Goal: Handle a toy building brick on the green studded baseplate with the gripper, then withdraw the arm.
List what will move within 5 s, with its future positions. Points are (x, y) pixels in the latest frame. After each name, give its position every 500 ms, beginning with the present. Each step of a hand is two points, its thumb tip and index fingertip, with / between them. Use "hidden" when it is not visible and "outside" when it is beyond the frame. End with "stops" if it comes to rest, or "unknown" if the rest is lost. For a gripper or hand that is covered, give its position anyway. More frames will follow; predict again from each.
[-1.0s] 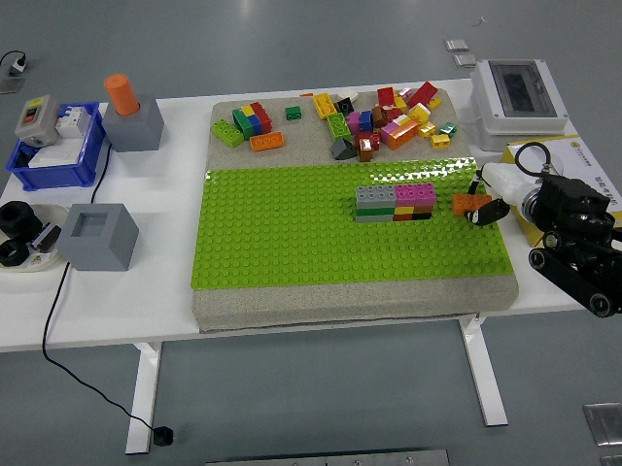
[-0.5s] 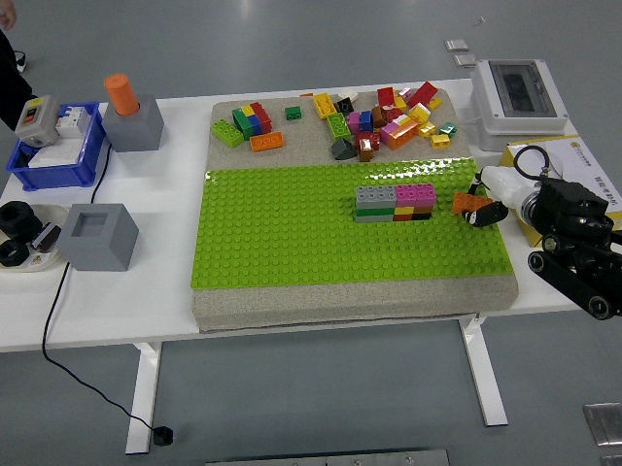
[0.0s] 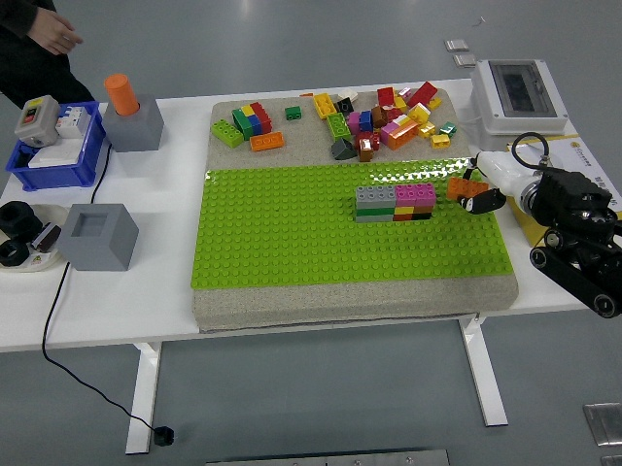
orange building brick: (467, 190) (406, 179) (375, 180) (376, 190) stops
lime green building brick: (227, 133) (227, 133) (226, 131) (221, 122) hidden (294, 3) (415, 111) hidden hidden hidden hidden
robot hand: (459, 199)/(465, 179) (400, 189)/(403, 167) (368, 191)/(371, 168) (369, 201)/(372, 179) (368, 203)/(370, 180) (370, 200)/(372, 177) (372, 201)/(371, 177) (371, 203)/(369, 176) (364, 204)/(366, 158) (361, 211)/(371, 162) (362, 219)/(375, 178)
human hand on the left: (74, 28)/(83, 42) (153, 35)/(162, 53) (210, 80)/(208, 97) (220, 108)/(210, 125) outside (294, 13)/(285, 24) (235, 36)/(224, 49) (214, 51)/(208, 61) outside outside outside
human hand on the right: outside (213, 4)/(219, 11) (310, 37)/(321, 45) (377, 49)/(388, 56) outside (296, 23)/(303, 30) (410, 113)/(421, 123) (462, 161)/(487, 171) (409, 67)/(424, 73) outside outside

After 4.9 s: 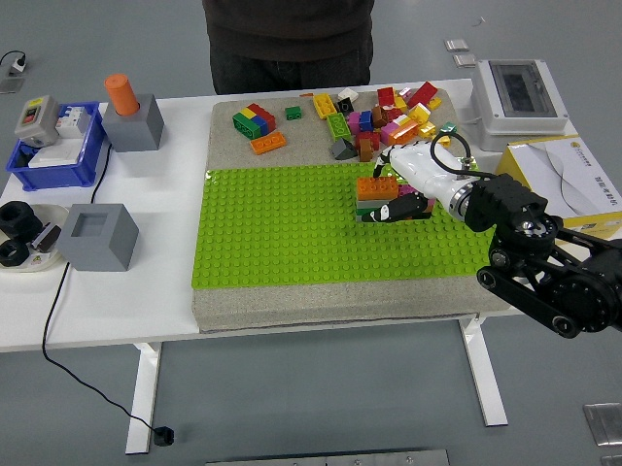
robot hand: (362, 218)/(375, 177) (362, 220)/(377, 181) (363, 219)/(378, 182) (363, 221)/(377, 183) (363, 223)/(376, 184) (364, 220)/(379, 183) (374, 185)/(392, 150) (417, 136)/(440, 106) (502, 109)/(523, 90) (577, 107)/(577, 109) (616, 134)/(609, 127)
human hand on the right: outside outside outside (173, 8)/(181, 13) (98, 7)/(105, 11) outside outside outside outside outside outside

